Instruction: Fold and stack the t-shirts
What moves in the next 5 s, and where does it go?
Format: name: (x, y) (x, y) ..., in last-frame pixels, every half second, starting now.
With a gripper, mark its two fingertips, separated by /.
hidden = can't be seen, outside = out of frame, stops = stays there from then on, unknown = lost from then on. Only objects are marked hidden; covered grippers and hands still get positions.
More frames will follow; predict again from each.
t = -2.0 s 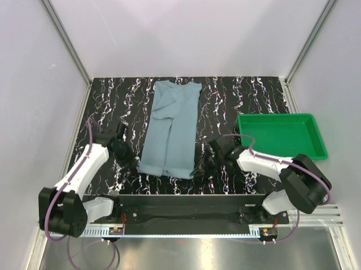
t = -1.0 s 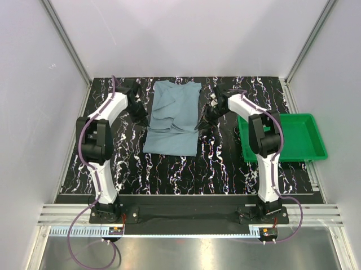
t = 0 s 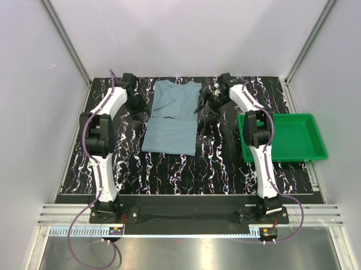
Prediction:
blue-grey t-shirt: (173, 118) (173, 118) (173, 118) (173, 118) (176, 125) (180, 135) stops
robot's left gripper: (143, 120)/(149, 116) (139, 141)/(149, 136) (140, 147)/(150, 144) (140, 152)/(149, 149) (149, 156)/(149, 156) (152, 172)/(153, 172) (137, 169)/(152, 163) (143, 177)/(153, 172) (147, 175)/(156, 170) (150, 174)/(157, 170) (152, 174)/(157, 171)
robot's right gripper: (195, 114)/(204, 122) (196, 142)/(205, 148) (190, 150)/(199, 156) (191, 151)/(195, 154) (195, 156)/(195, 156) (210, 171)/(210, 171) (210, 168)/(220, 171) (204, 170)/(211, 176) (202, 171)/(208, 176) (200, 172)/(206, 176) (201, 173)/(203, 175)

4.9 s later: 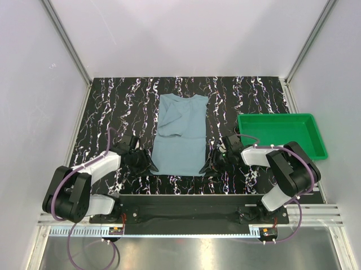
blue-grey t-shirt: (180, 136) (180, 136) (180, 136) (180, 136) (180, 137) (182, 129) (183, 124) (184, 121) (185, 119) stops
robot's left gripper: (152, 174)/(158, 170) (151, 174)/(160, 168) (149, 174)/(158, 168) (153, 172)/(153, 172) (151, 171)/(151, 171) (151, 146)/(151, 146) (158, 108)/(159, 108) (159, 104)/(160, 104) (142, 94)/(149, 87) (184, 99)/(186, 97) (183, 109)/(184, 108)
robot's right gripper: (200, 173)/(203, 175) (202, 174)/(203, 175) (202, 174)/(203, 175) (202, 174)/(202, 174) (207, 170)/(207, 170) (208, 149)/(208, 149) (208, 111)/(208, 111) (206, 105)/(206, 105) (211, 85)/(217, 92) (202, 95)/(202, 95) (198, 108)/(198, 108)

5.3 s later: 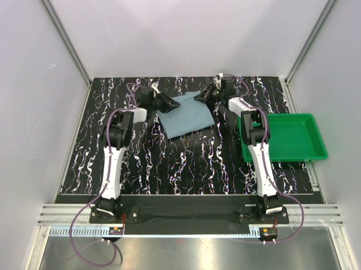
blue-grey t-shirt: (185, 115) (183, 111) (181, 110) (181, 111) (181, 112) (184, 123) (186, 127) stops
robot's left gripper: (178, 105)/(179, 104) (163, 95)/(164, 93) (160, 92)/(162, 89) (156, 92)/(158, 89) (154, 115)/(158, 113) (153, 121)/(157, 119) (169, 127)/(172, 125) (172, 126)/(174, 123) (170, 130)/(173, 128) (147, 114)/(160, 113) (156, 108)/(167, 108)
robot's right gripper: (195, 99)/(195, 99) (189, 90)/(190, 92) (189, 88)/(190, 91) (190, 91)/(194, 97) (194, 107)/(198, 111) (191, 139)/(197, 143) (190, 116)/(190, 116) (196, 115)/(196, 115) (205, 112)/(205, 113) (211, 104)/(221, 110) (222, 137)/(233, 144)

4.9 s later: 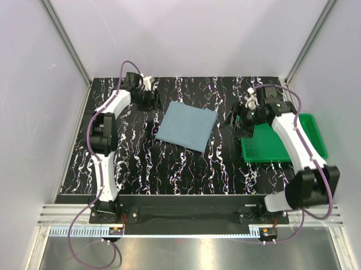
blue-grey t-shirt: (187, 127) (187, 127) (187, 126) (173, 120) (143, 108) (124, 99) (110, 93) (104, 92) stops
robot's left gripper: (151, 110)/(163, 110) (164, 111)/(175, 111) (172, 112)/(178, 112) (164, 111)/(164, 111) (128, 96)/(128, 96) (110, 87)/(110, 87) (97, 78)/(97, 78) (86, 79)/(94, 81) (87, 76)/(103, 77) (108, 79)/(112, 79) (114, 85)/(114, 85)
robot's right gripper: (220, 129)/(232, 135) (223, 140)/(235, 146) (224, 141)/(236, 147) (222, 144)/(234, 149) (217, 150)/(230, 155) (215, 145)/(228, 151) (213, 138)/(226, 144) (211, 134)/(224, 140) (209, 133)/(223, 139) (210, 138)/(223, 145) (212, 139)/(225, 146)

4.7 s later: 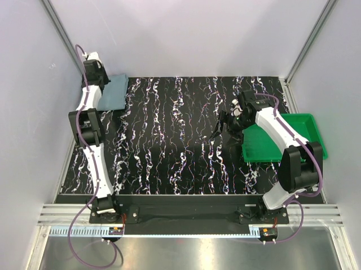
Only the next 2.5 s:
blue-grey t-shirt: (103, 93) (103, 93) (106, 94) (110, 95) (114, 95) (115, 95)
robot's left gripper: (106, 78)/(106, 78) (115, 88)/(115, 88) (117, 92)/(117, 92) (125, 92)/(125, 92) (122, 91)/(126, 83) (116, 83)/(127, 72)

